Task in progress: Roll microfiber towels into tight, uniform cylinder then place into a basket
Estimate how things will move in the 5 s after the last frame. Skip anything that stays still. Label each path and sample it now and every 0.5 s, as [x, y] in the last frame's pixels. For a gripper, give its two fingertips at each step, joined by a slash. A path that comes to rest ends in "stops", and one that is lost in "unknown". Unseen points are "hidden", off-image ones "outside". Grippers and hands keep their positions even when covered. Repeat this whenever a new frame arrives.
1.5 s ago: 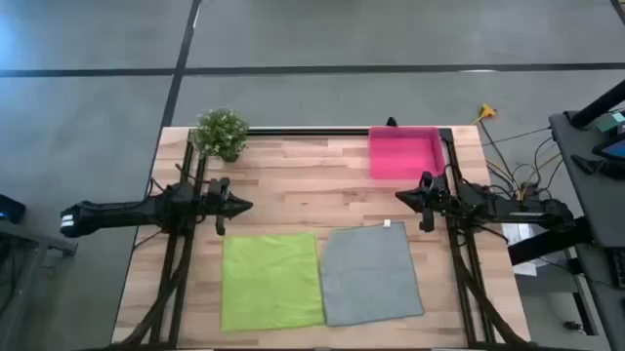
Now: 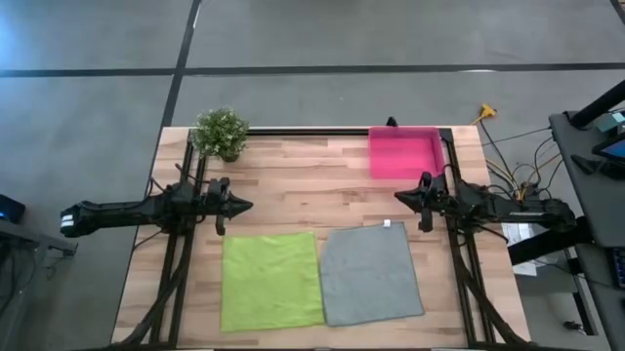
robot's left gripper: [254, 207]/[254, 207] [254, 207]/[254, 207] [254, 207]/[254, 207] [254, 207]/[254, 207] [254, 207]/[254, 207] [253, 191]/[253, 191] [244, 170]/[244, 170] [253, 177]/[255, 181] [263, 191]/[266, 200] [265, 200]/[267, 209] [266, 204]/[267, 213]
robot's right gripper: [394, 195]/[394, 195] [392, 197]/[392, 197] [392, 197]/[392, 197] [392, 196]/[392, 196] [393, 194]/[393, 194] [385, 198]/[385, 198] [356, 201]/[356, 201] [318, 216]/[318, 209] [309, 235]/[309, 225] [303, 240]/[304, 230] [309, 238]/[309, 232]

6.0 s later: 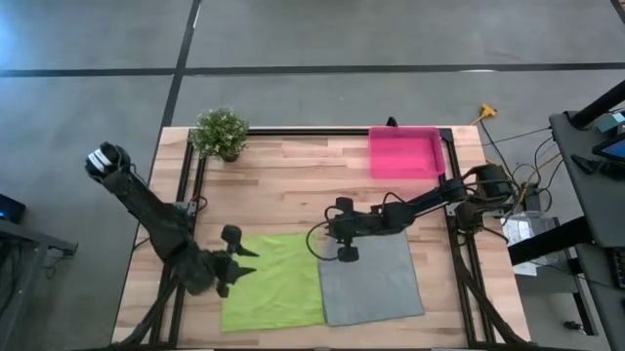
robot's left gripper: [259, 257]/[257, 269] [254, 298]/[251, 312] [239, 326]/[233, 339] [224, 326]/[219, 339] [224, 320]/[220, 332] [225, 325]/[223, 333] [222, 330]/[222, 330] [231, 304]/[231, 304] [233, 289]/[233, 289] [230, 283]/[230, 283] [228, 280]/[228, 280]
robot's right gripper: [325, 234]/[325, 230] [324, 230]/[324, 226] [322, 230]/[321, 226] [330, 236]/[329, 232] [328, 237]/[328, 233] [326, 236]/[326, 232] [327, 241]/[326, 237] [325, 260]/[323, 256] [333, 285]/[331, 281] [329, 292]/[326, 286] [334, 309]/[325, 291]

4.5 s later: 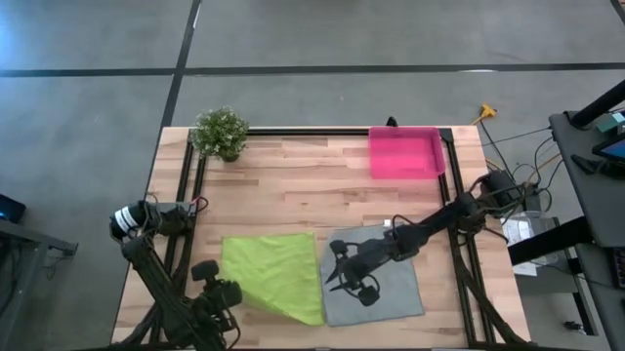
green microfiber towel: [272, 276] [272, 275] [272, 274] [272, 274] [272, 273] [272, 271] [271, 268] [270, 265] [269, 262] stops
robot's left gripper: [230, 283]/[230, 283] [228, 280]/[228, 280] [228, 280]/[228, 280] [228, 280]/[228, 280] [228, 279]/[228, 279] [229, 280]/[229, 280] [228, 280]/[228, 280] [222, 273]/[222, 273] [218, 262]/[218, 262] [219, 253]/[219, 253] [219, 251]/[219, 251]
robot's right gripper: [329, 292]/[326, 286] [334, 309]/[325, 291] [328, 322]/[320, 308] [323, 324]/[317, 309] [324, 323]/[320, 313] [321, 318]/[318, 311] [317, 304]/[317, 304] [319, 277]/[319, 277] [317, 257]/[317, 257] [310, 241]/[310, 241] [310, 236]/[310, 236]

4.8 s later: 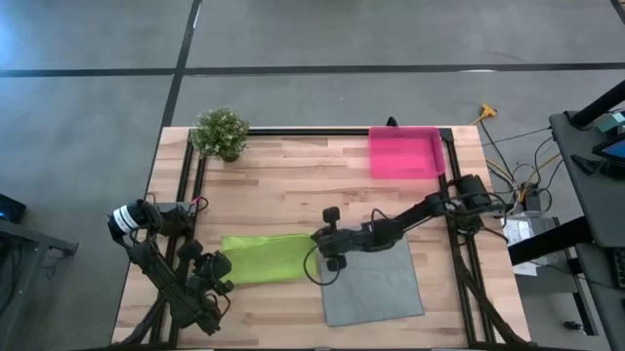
green microfiber towel: [269, 258] [269, 257] [269, 257] [269, 257] [269, 257] [269, 257] [269, 257] [269, 257] [267, 257] [266, 254] [270, 242]
robot's left gripper: [218, 250]/[218, 250] [220, 248]/[220, 248] [218, 245]/[221, 249] [217, 244]/[222, 248] [239, 268]/[240, 274] [247, 274]/[247, 284] [253, 270]/[255, 284] [250, 268]/[252, 282] [239, 251]/[243, 260] [244, 263]/[244, 263] [268, 272]/[268, 272]
robot's right gripper: [311, 236]/[311, 236] [311, 236]/[311, 236] [310, 237]/[310, 233] [311, 234]/[311, 229] [314, 236]/[313, 230] [322, 270]/[319, 265] [319, 274]/[313, 262] [307, 256]/[305, 245] [301, 256]/[300, 255] [299, 245]/[299, 245] [295, 222]/[295, 222]

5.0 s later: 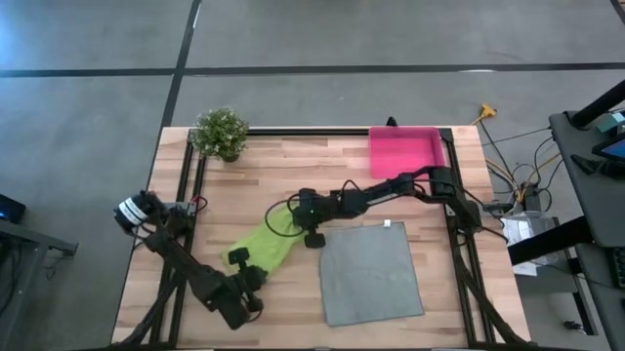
green microfiber towel: [270, 242] [270, 241] [270, 241] [270, 242] [277, 240] [280, 237] stops
robot's left gripper: [268, 272]/[268, 272] [274, 273]/[274, 273] [254, 249]/[254, 249] [256, 256]/[256, 256] [265, 268]/[265, 268] [283, 270]/[283, 270] [255, 255]/[255, 256] [242, 250]/[250, 259] [248, 250]/[255, 259] [249, 250]/[254, 256] [251, 254]/[251, 255]
robot's right gripper: [295, 222]/[295, 222] [296, 217]/[296, 217] [301, 230]/[301, 230] [301, 229]/[301, 229] [300, 213]/[300, 213] [305, 208]/[305, 208] [308, 227]/[308, 227] [313, 235]/[313, 235] [316, 236]/[316, 236] stops

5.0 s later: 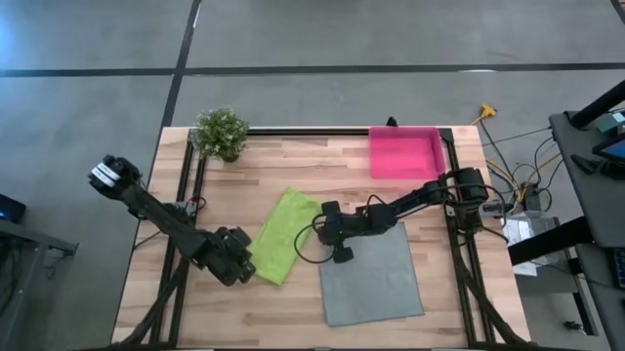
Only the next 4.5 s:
robot's left gripper: [251, 254]/[251, 255] [250, 255]/[257, 261] [250, 257]/[258, 264] [253, 258]/[255, 261] [255, 259]/[255, 259] [247, 252]/[247, 252] [234, 247]/[234, 247] [230, 245]/[230, 245] [232, 251]/[232, 251] [252, 268]/[252, 268]
robot's right gripper: [318, 235]/[318, 235] [317, 235]/[317, 235] [318, 235]/[318, 235] [318, 235]/[318, 235] [318, 233]/[318, 233] [318, 233]/[318, 233] [318, 232]/[318, 232] [318, 231]/[318, 231] [318, 230]/[318, 230] [301, 224]/[301, 224]

